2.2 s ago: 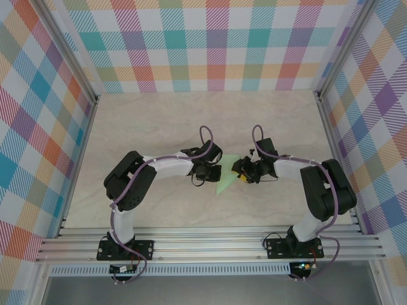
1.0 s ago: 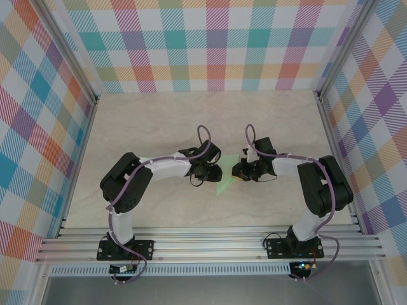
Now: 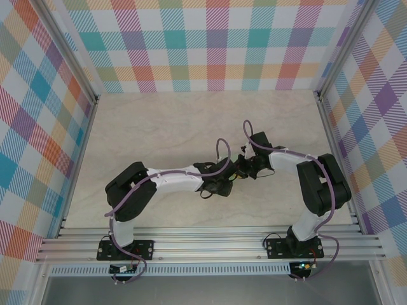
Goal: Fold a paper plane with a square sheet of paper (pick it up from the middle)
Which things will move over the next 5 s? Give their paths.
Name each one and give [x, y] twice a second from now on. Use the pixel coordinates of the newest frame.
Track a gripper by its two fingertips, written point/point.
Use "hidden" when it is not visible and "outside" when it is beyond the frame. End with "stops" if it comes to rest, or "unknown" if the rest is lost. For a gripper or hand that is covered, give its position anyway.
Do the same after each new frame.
robot's left gripper: [220, 186]/[227, 189] [219, 187]/[223, 188] [218, 186]/[222, 187] [220, 186]/[221, 187] [217, 188]/[221, 189] [217, 189]/[220, 190] [217, 191]/[218, 191] [214, 188]/[223, 190] [217, 187]/[224, 188] [219, 188]/[221, 188] [220, 189]/[220, 189]

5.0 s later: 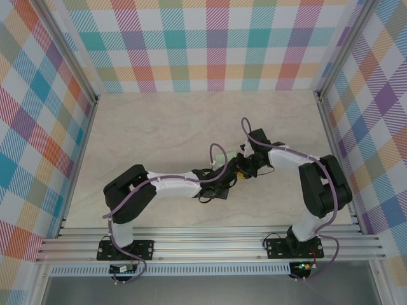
robot's right gripper: [228, 171]/[233, 175] [229, 167]/[233, 169] [224, 171]/[228, 173] [223, 174]/[229, 178] [223, 175]/[223, 175] [223, 175]/[223, 175] [223, 173]/[224, 174] [222, 172]/[225, 174] [223, 173]/[228, 175] [226, 166]/[233, 169] [225, 170]/[232, 173]

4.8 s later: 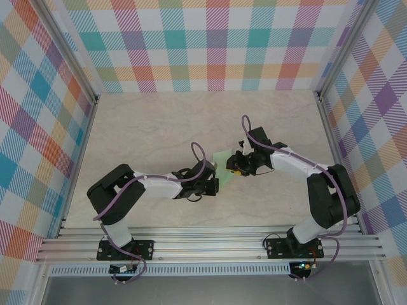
robot's left gripper: [216, 187]/[216, 187] [215, 187]/[215, 187] [210, 178]/[218, 178] [198, 176]/[203, 175] [213, 178]/[216, 178] [214, 182]/[222, 184] [206, 185]/[214, 188] [212, 183]/[222, 187] [213, 180]/[220, 183] [215, 184]/[219, 186] [214, 184]/[220, 187]
robot's right gripper: [226, 169]/[231, 171] [221, 174]/[228, 178] [218, 173]/[224, 177] [217, 177]/[222, 179] [221, 181]/[222, 181] [223, 183]/[224, 184] [219, 176]/[223, 179] [222, 173]/[225, 174] [223, 172]/[225, 173] [223, 169]/[225, 170] [223, 166]/[226, 168]

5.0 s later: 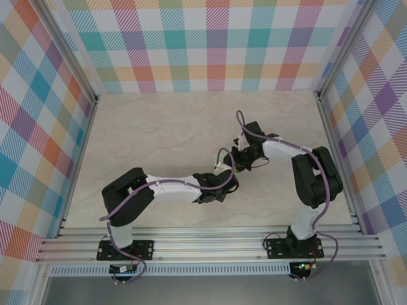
robot's right gripper: [223, 166]/[226, 168] [224, 166]/[226, 168] [224, 167]/[226, 168] [226, 163]/[234, 168] [226, 168]/[228, 170] [218, 174]/[219, 175] [216, 173]/[218, 174] [217, 173]/[218, 174] [216, 171]/[218, 173] [213, 172]/[215, 174] [213, 175]/[215, 176]

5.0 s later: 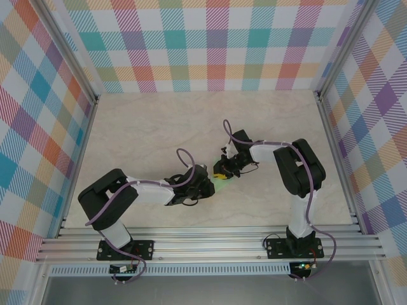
robot's left gripper: [211, 189]/[212, 189] [212, 191]/[212, 191] [207, 195]/[211, 194] [194, 181]/[199, 180] [215, 184]/[217, 183] [215, 190]/[217, 189] [214, 194]/[217, 193] [214, 197]/[217, 195] [207, 184]/[210, 183] [219, 185]/[221, 185] [218, 187]/[219, 187]
robot's right gripper: [213, 175]/[215, 176] [214, 175]/[216, 176] [214, 176]/[216, 177] [214, 176]/[216, 177] [214, 176]/[216, 177] [214, 176]/[216, 177] [214, 176]/[216, 177] [214, 176]/[216, 177] [214, 176]/[216, 177] [214, 176]/[216, 177] [219, 167]/[222, 169]

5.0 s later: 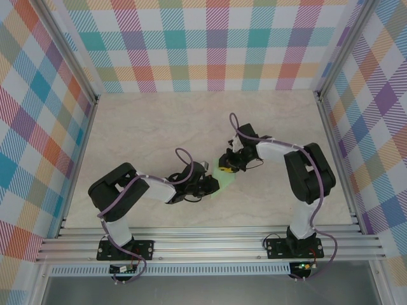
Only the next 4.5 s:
robot's left gripper: [218, 187]/[219, 187] [218, 187]/[219, 187] [218, 187]/[218, 187] [218, 187]/[218, 187] [218, 187]/[218, 187] [218, 187]/[218, 187] [218, 189]/[219, 189] [217, 194]/[218, 194] [212, 204]/[213, 203] [201, 185]/[204, 184]
robot's right gripper: [219, 168]/[222, 169] [220, 171]/[221, 172] [217, 173]/[218, 174] [224, 159]/[226, 160] [234, 145]/[236, 146] [217, 169]/[218, 170] stops

